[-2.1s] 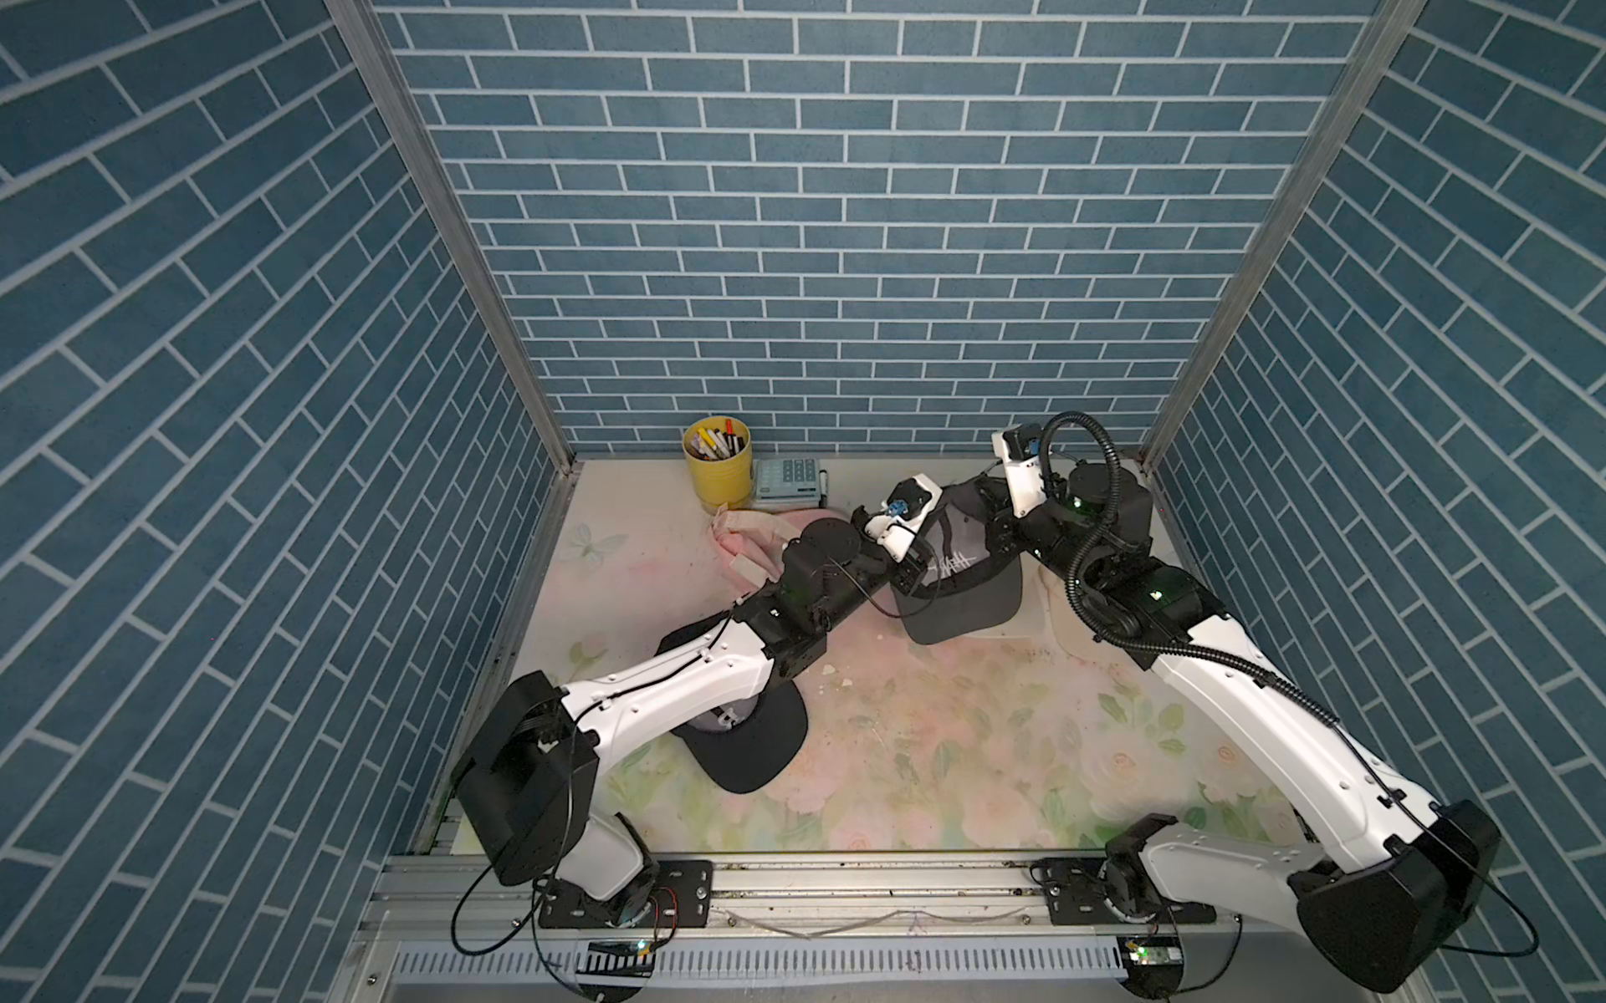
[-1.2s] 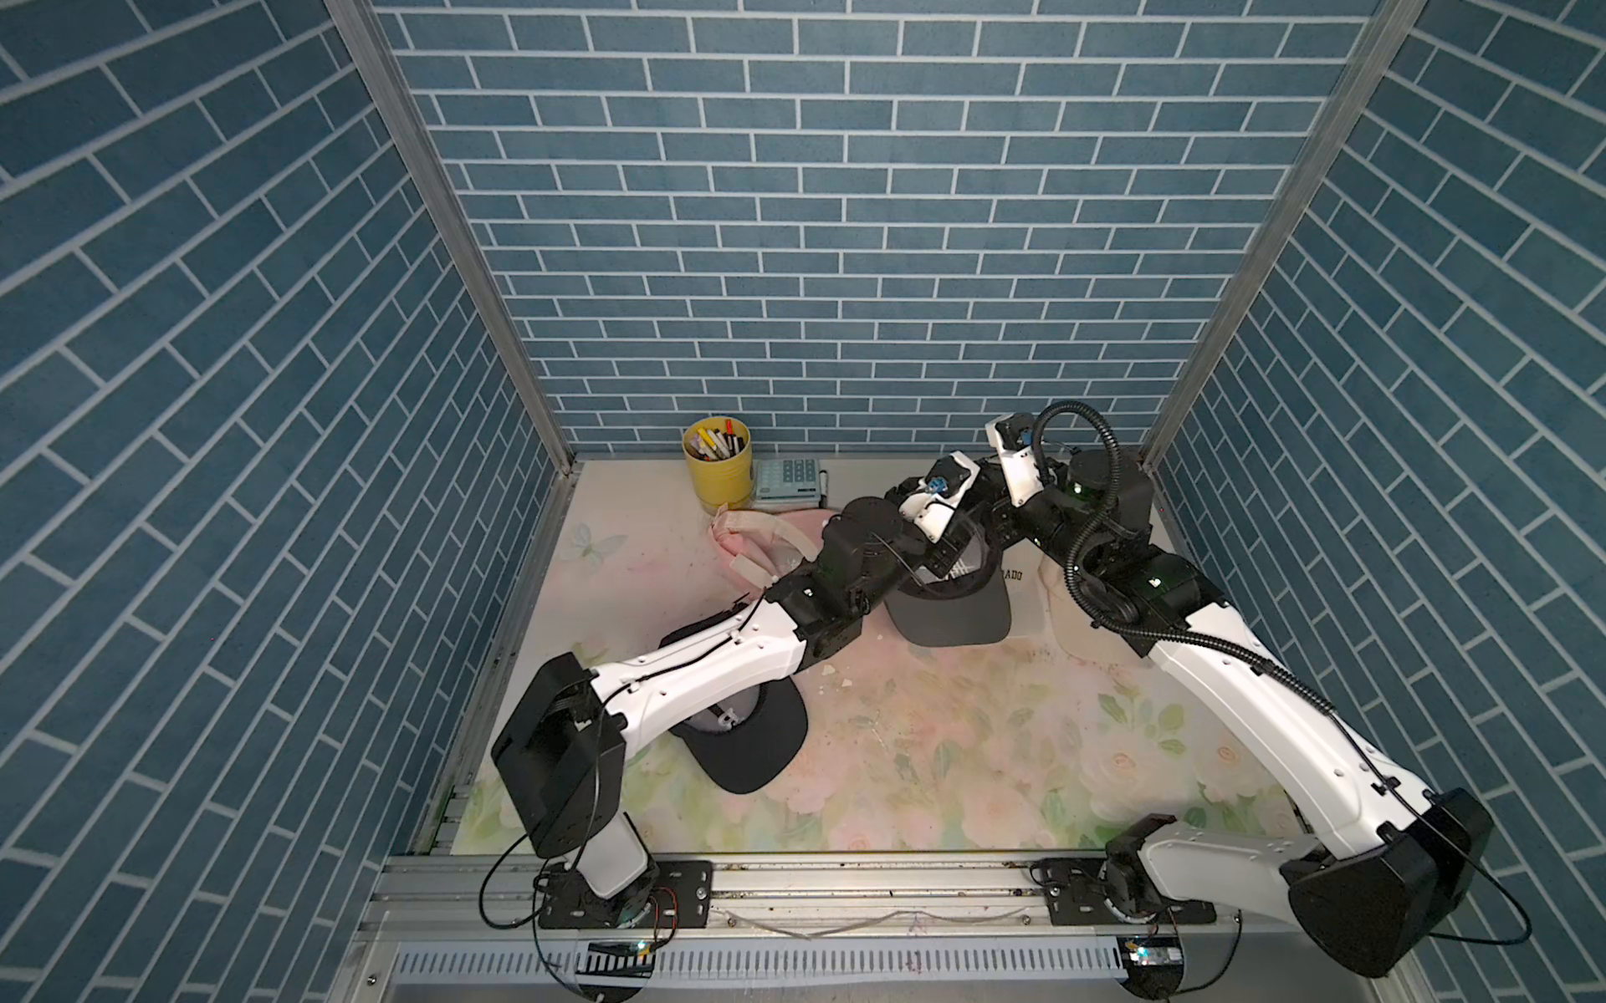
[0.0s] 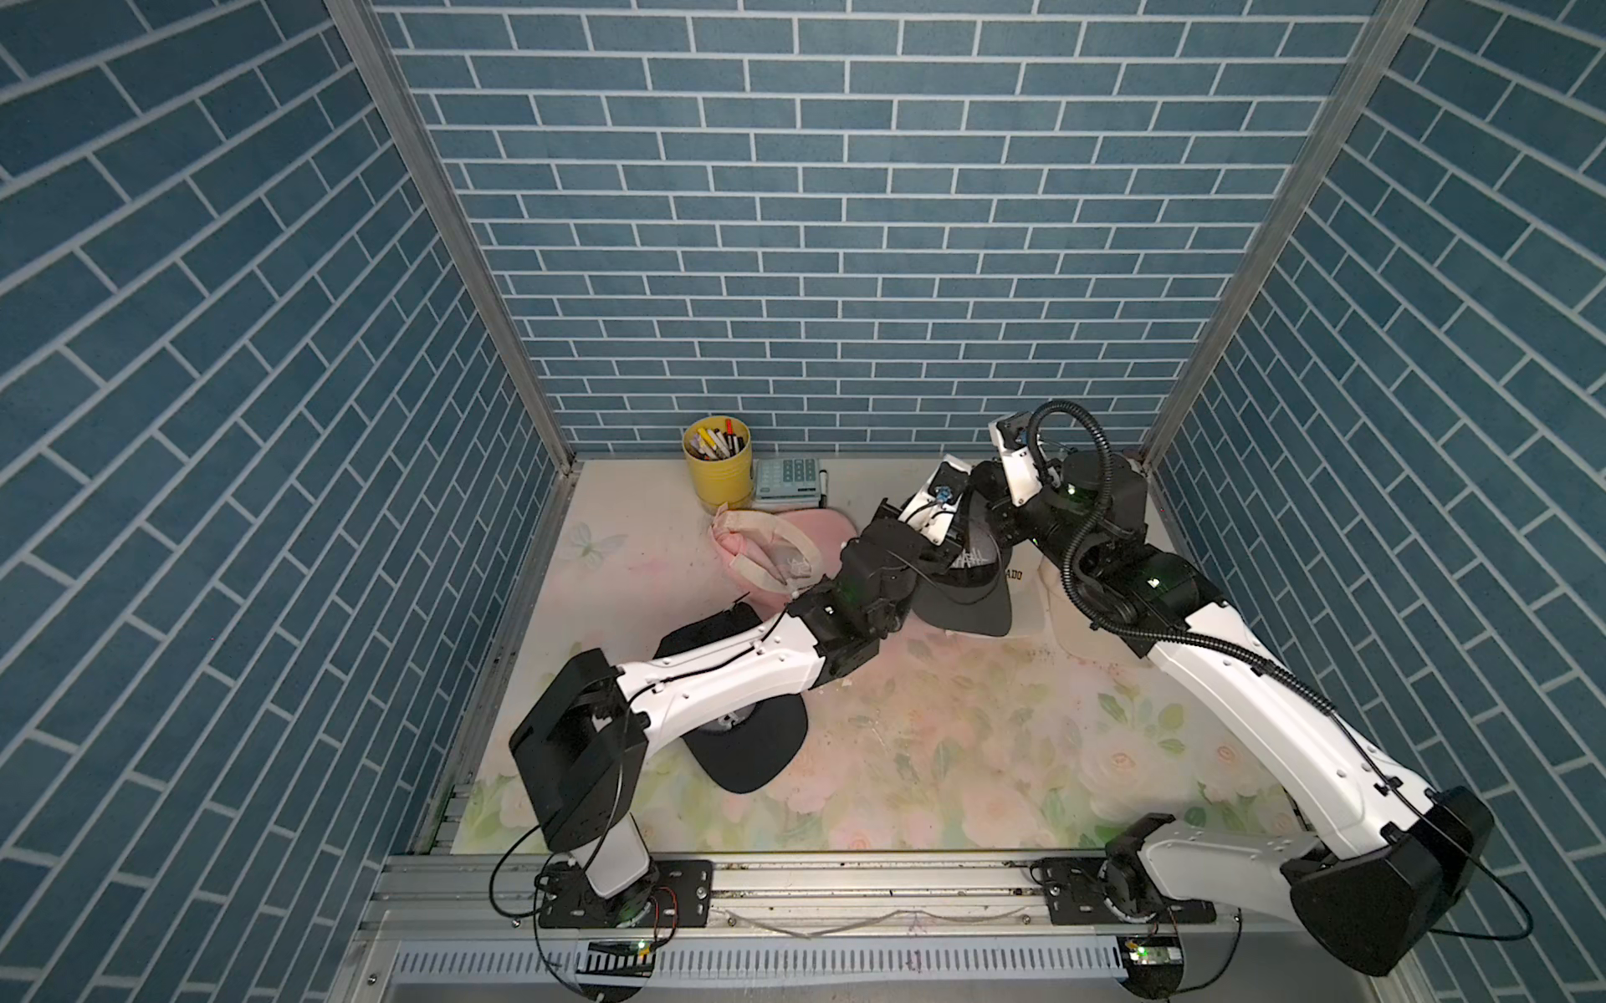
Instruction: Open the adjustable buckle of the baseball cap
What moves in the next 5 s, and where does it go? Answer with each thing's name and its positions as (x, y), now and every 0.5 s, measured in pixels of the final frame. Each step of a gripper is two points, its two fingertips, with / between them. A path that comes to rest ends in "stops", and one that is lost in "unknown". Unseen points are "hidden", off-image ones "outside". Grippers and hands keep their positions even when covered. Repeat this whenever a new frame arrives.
dark gray baseball cap with white logo: (956, 554) (960, 549) (964, 545) (964, 540) (958, 535) (945, 537) (918, 552) (898, 557) stops
robot's left gripper: (943, 480)/(944, 481) (884, 469)/(933, 486) (911, 521)/(959, 554) (959, 548)/(1002, 589) (969, 543)/(974, 546) (918, 559)/(920, 560) (901, 564)/(902, 564) (873, 568)/(892, 562) (859, 563)/(892, 559) (834, 558)/(892, 564) (751, 538)/(810, 535)
robot's right gripper: (991, 469)/(993, 468) (1005, 444)/(1007, 444) (1004, 431)/(1006, 431) (1003, 436)/(1005, 437) (1005, 434)/(1008, 435) (972, 437)/(1042, 441) (980, 440)/(1055, 438) (973, 461)/(1045, 456) (964, 468)/(1036, 462) (968, 475)/(1038, 469) (956, 483)/(1022, 472)

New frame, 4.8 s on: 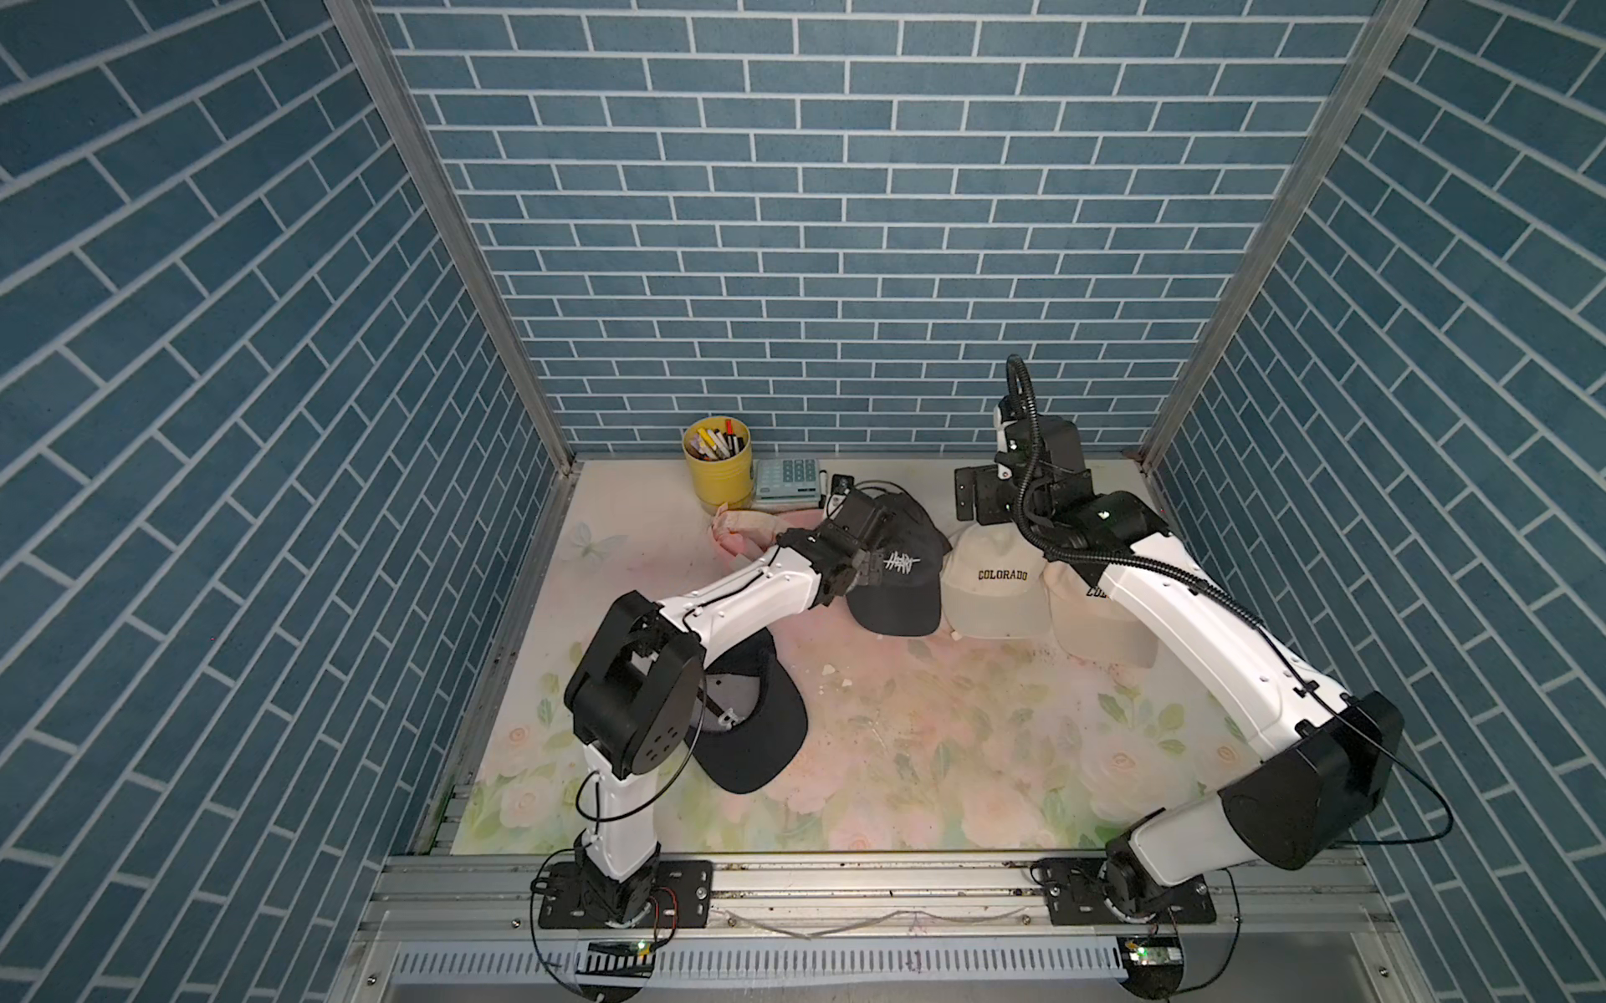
pink baseball cap: (780, 552) (780, 552) (780, 552) (791, 546) (818, 531) (845, 517) (866, 505) (886, 494) (891, 494) (905, 494) (939, 498)
robot's left gripper: (802, 546)/(861, 552) (697, 567)/(750, 554) (725, 574)/(757, 564) (734, 542)/(736, 542) (744, 475)/(746, 475) (802, 440)/(804, 441) (851, 425)/(853, 426) (858, 424)/(860, 425) (842, 422)/(844, 423) (819, 434)/(861, 461) (865, 409)/(904, 448)
robot's right gripper: (962, 479)/(1029, 470) (945, 485)/(1008, 473) (941, 483)/(1003, 469) (936, 488)/(995, 474) (919, 496)/(973, 479) (896, 508)/(937, 485) (894, 482)/(928, 460) (912, 445)/(930, 436) (922, 440)/(932, 435) (931, 434)/(931, 434) (946, 445)/(946, 445)

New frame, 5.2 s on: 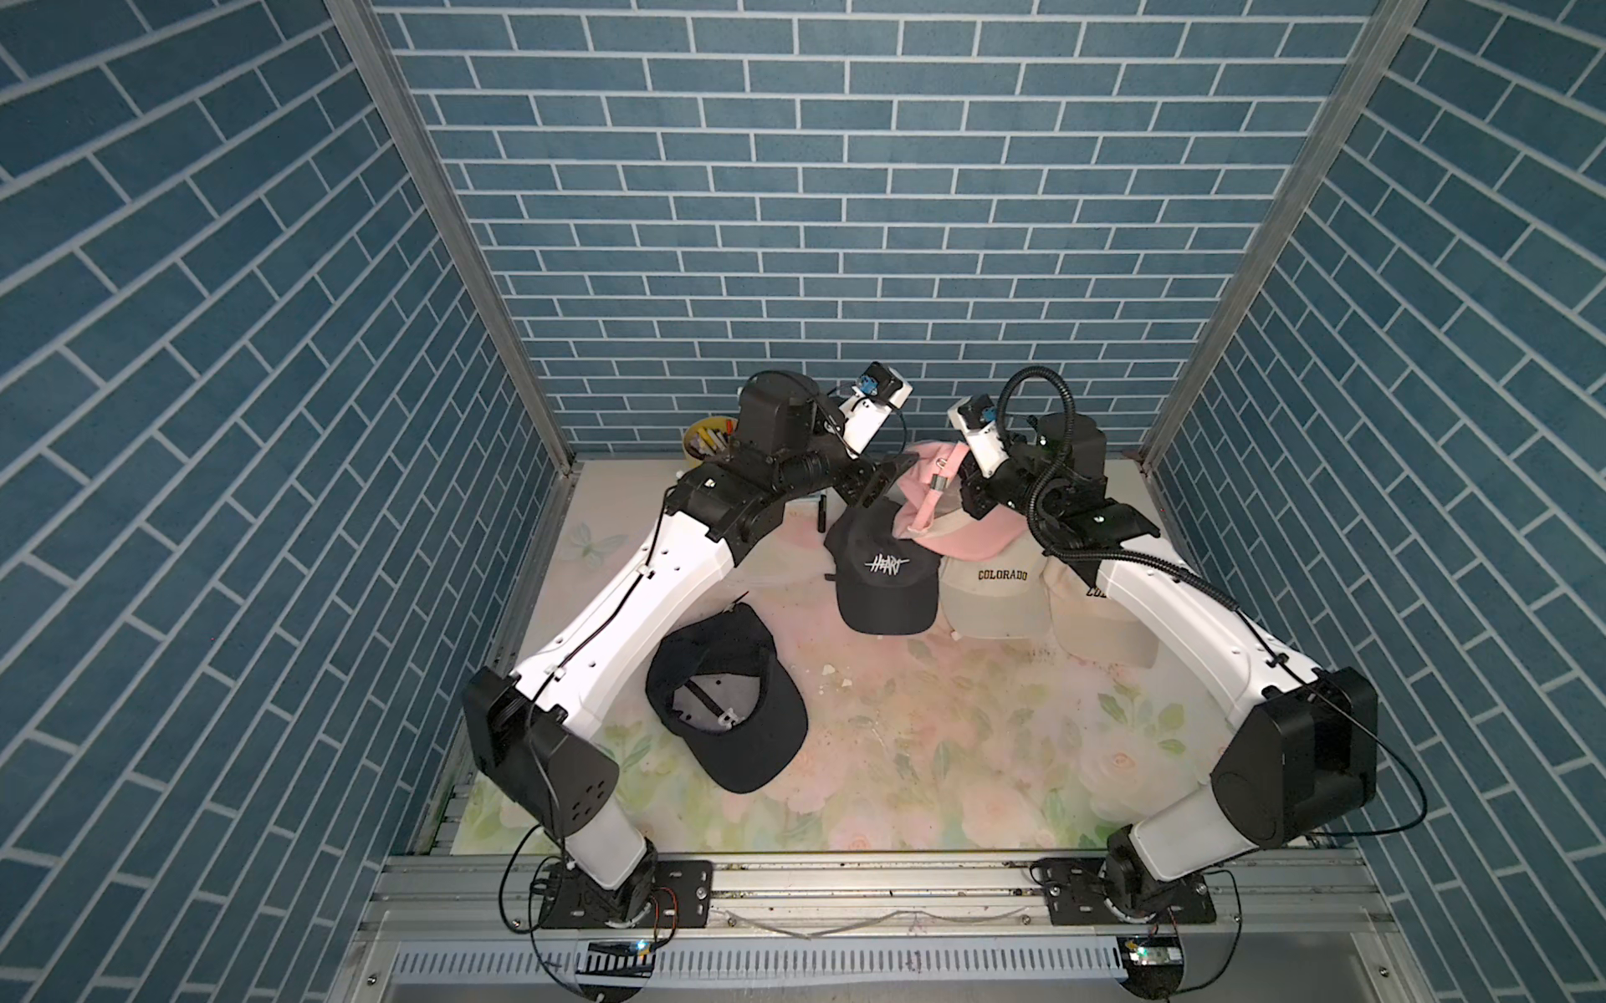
pink baseball cap: (956, 501) (951, 522) (937, 538) (940, 532) (936, 533) (931, 538) stops
robot's left gripper: (880, 419)/(916, 458) (931, 435)/(956, 474) (945, 454)/(962, 482) (951, 460)/(960, 475) (947, 460)/(955, 471) (956, 455)/(969, 475) (938, 454)/(954, 477) (950, 455)/(963, 474) (951, 461)/(961, 477) (940, 477)/(941, 477) (936, 457)/(954, 479)
robot's right gripper: (942, 453)/(942, 453) (929, 464)/(929, 464) (926, 467)/(926, 467) (927, 465)/(927, 465) (925, 463)/(925, 463) (920, 468)/(920, 468) (918, 475)/(918, 475) stops

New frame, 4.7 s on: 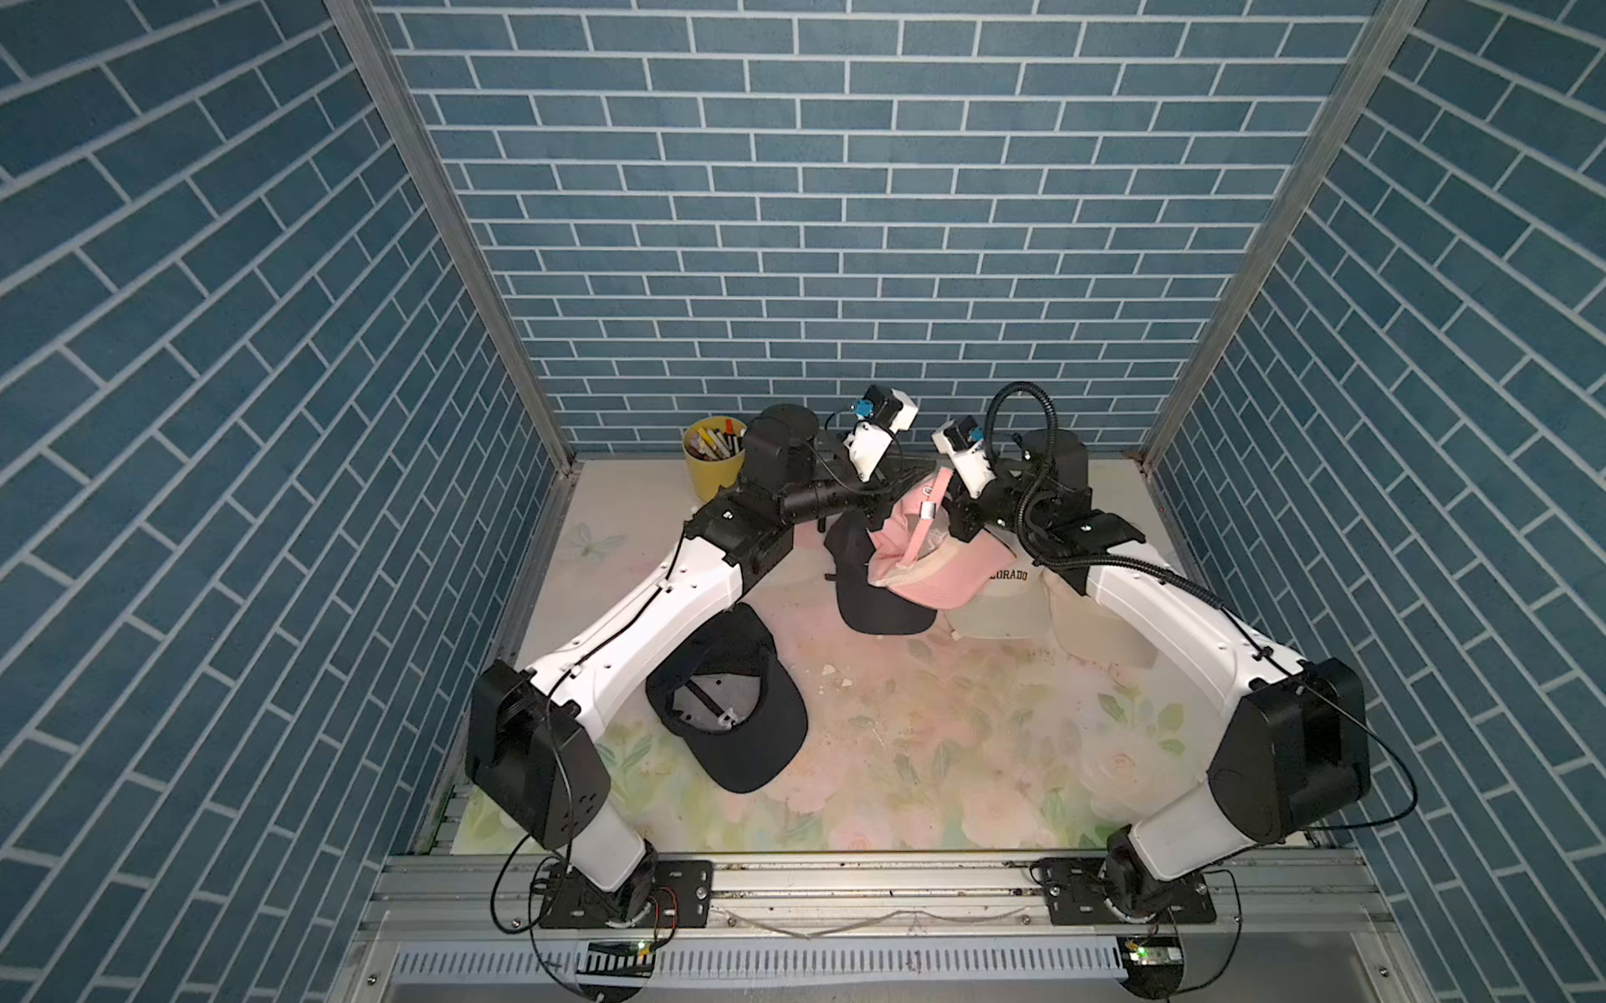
pink baseball cap: (939, 542) (934, 549) (934, 549) (934, 547) (932, 533) (924, 533) (941, 510) (949, 496) (942, 506) (928, 522) (914, 530)
robot's left gripper: (931, 462)/(934, 466) (940, 464)/(959, 488) (949, 472)/(957, 483) (946, 476)/(947, 478) (926, 462)/(928, 464) (907, 447)/(909, 449) (879, 428)/(912, 453) (892, 469)/(922, 494) (912, 465)/(938, 490) (935, 470)/(937, 472) (934, 466)/(935, 468)
robot's right gripper: (920, 483)/(920, 483) (918, 487)/(918, 487) (915, 488)/(915, 488) (921, 484)/(921, 484) (926, 468)/(926, 468) (927, 467)/(927, 467) (938, 455)/(938, 455) (934, 435)/(934, 435) (923, 442)/(923, 442) (919, 443)/(920, 443) (916, 471)/(927, 459)

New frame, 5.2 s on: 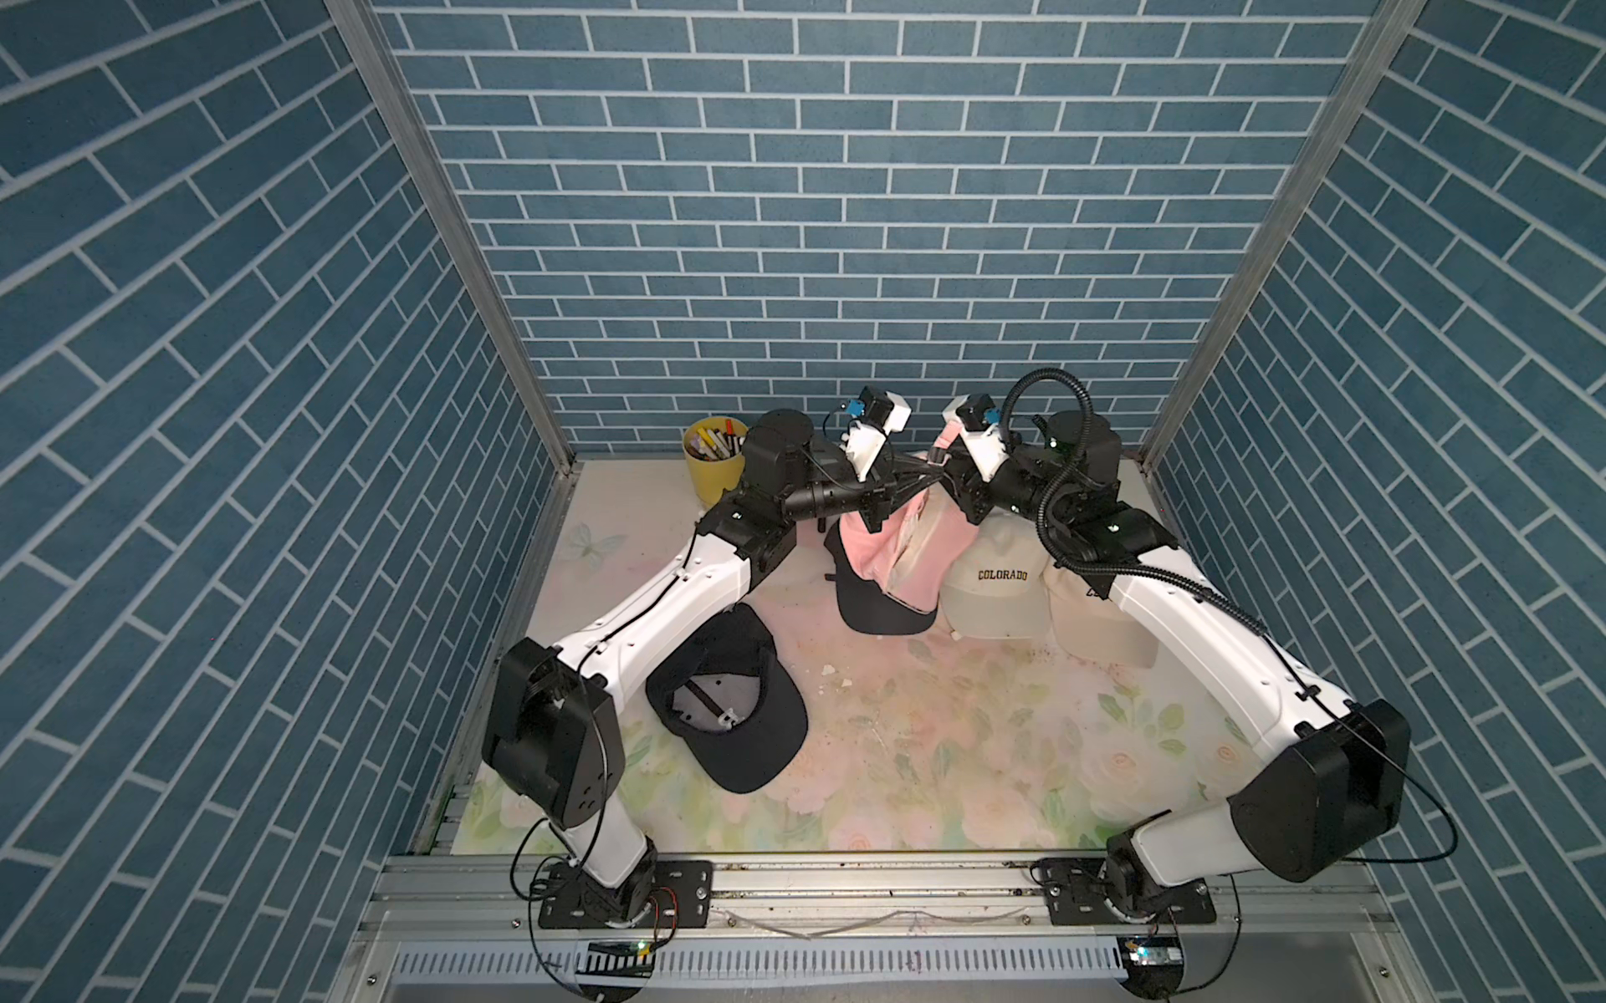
pink baseball cap: (908, 532) (906, 542) (907, 537) (903, 536) (905, 527) (913, 521) (913, 516) (915, 508) (920, 501) (928, 491) (923, 479)
robot's left gripper: (939, 470)/(940, 472) (938, 469)/(940, 471) (938, 472)/(938, 474) (935, 471)/(936, 473) (930, 476)/(931, 477) (927, 481)/(933, 488) (931, 464)/(933, 466) (944, 469)/(945, 470) (941, 485)/(942, 485) (931, 520)/(931, 521) (862, 469)/(880, 477)
robot's right gripper: (920, 461)/(932, 446) (922, 462)/(935, 446) (922, 460)/(924, 456) (925, 452)/(926, 451) (925, 451)/(927, 451) (932, 448)/(933, 447) (934, 440)/(935, 439) (931, 435)/(932, 435) (934, 432)/(935, 432) (949, 425)/(950, 425) (955, 417)/(956, 416)

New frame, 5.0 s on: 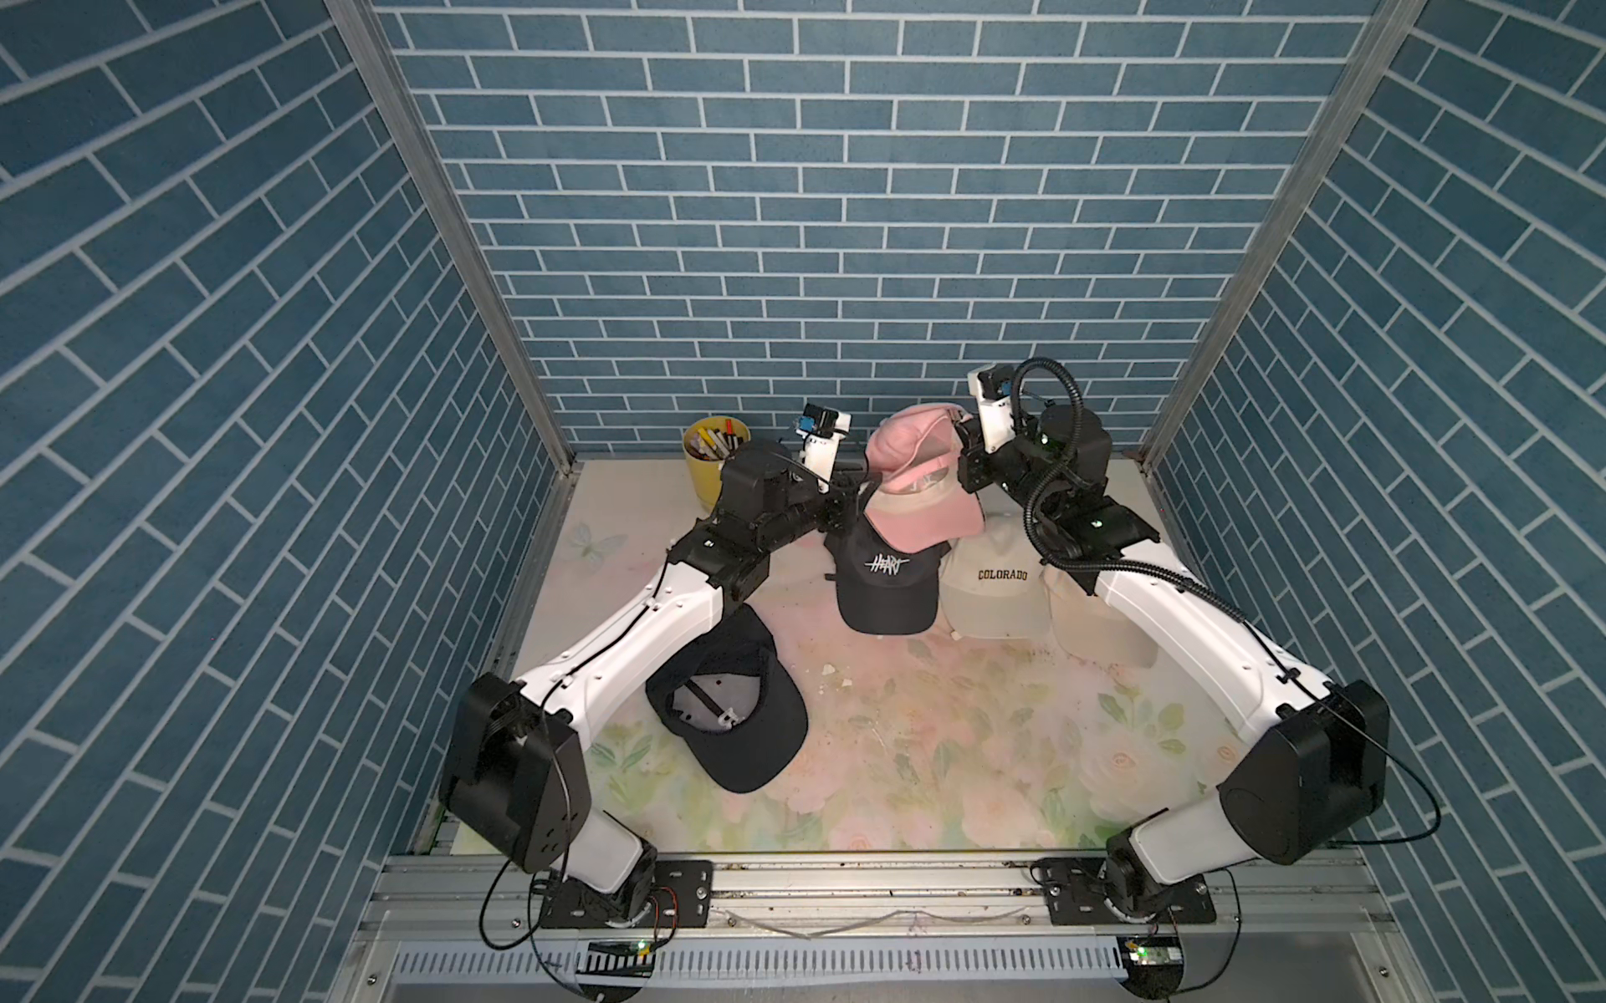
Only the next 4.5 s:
pink baseball cap: (923, 479) (936, 474) (930, 491) (923, 499) (919, 503) (902, 500) (876, 497) (830, 525) (821, 533) (803, 536)
robot's left gripper: (862, 469)/(880, 477) (848, 472)/(881, 485) (888, 526)/(925, 545) (925, 546)/(963, 562) (929, 520)/(970, 528) (934, 534)/(939, 534) (885, 549)/(889, 550) (820, 550)/(823, 550) (800, 544)/(801, 544) (772, 551)/(773, 550)
robot's right gripper: (955, 417)/(956, 416) (955, 399)/(957, 399) (967, 418)/(968, 418) (963, 420)/(964, 420) (955, 417)/(956, 418) (947, 425)/(948, 425) (899, 420)/(956, 415) (910, 412)/(969, 402) (914, 436)/(971, 424) (911, 436)/(967, 423)

